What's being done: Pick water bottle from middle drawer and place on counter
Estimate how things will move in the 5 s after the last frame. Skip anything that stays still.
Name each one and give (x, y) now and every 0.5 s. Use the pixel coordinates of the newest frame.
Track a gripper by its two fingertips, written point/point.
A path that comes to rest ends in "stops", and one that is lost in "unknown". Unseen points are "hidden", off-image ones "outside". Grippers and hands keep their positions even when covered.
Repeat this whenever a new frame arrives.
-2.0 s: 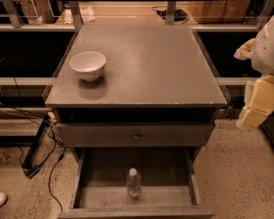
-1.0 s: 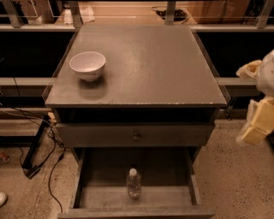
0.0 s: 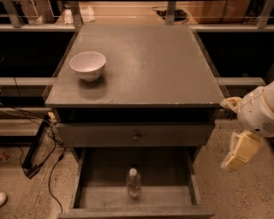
robot gripper with yellow fingers: (222, 166)/(221, 104) (210, 180)/(211, 118) (191, 194)/(196, 136) (187, 196)/(194, 140) (180, 198)/(187, 146) (174, 201)/(181, 153) (172, 204)/(178, 157) (165, 200)/(174, 157) (158, 195)/(168, 154) (152, 194)/(163, 154) (145, 192)/(157, 153)

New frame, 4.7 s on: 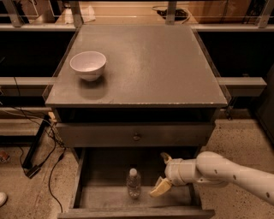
robot gripper with yellow fingers: (150, 194)/(161, 154) (143, 192)/(155, 153) (144, 194)/(154, 155) (139, 200)/(151, 160) (137, 202)/(148, 162) (135, 203)/(146, 163) (133, 202)/(143, 164) (131, 196)/(139, 169) (131, 191)/(137, 172) (131, 189)/(137, 172) (131, 187)/(137, 171)

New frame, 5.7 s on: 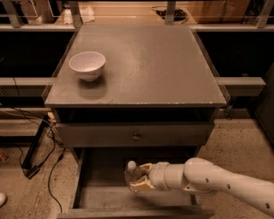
clear plastic water bottle: (133, 176) (134, 171) (142, 159) (149, 149) (150, 150) (154, 150) (159, 145) (165, 136) (170, 128) (169, 114) (170, 99)
robot gripper with yellow fingers: (130, 185)/(137, 169) (131, 180)/(137, 162) (138, 167)/(145, 150) (145, 156)/(153, 141) (146, 158)/(153, 142) (150, 159)/(158, 142) (155, 155)/(164, 137) (160, 147)/(169, 128) (164, 139)/(175, 120) (163, 125)/(174, 106) (164, 111)/(176, 90)

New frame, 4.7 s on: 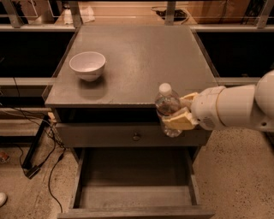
clear plastic water bottle: (169, 110) (171, 98) (174, 87) (178, 71) (181, 52) (177, 52) (176, 50) (173, 56) stops
robot gripper with yellow fingers: (163, 121)/(174, 102) (165, 110)/(176, 89) (168, 99)/(180, 80) (172, 82)/(184, 65) (174, 63)/(186, 48) (170, 60)/(182, 46) (170, 57)/(180, 44) (167, 62)/(178, 51) (167, 64)/(177, 53) stops

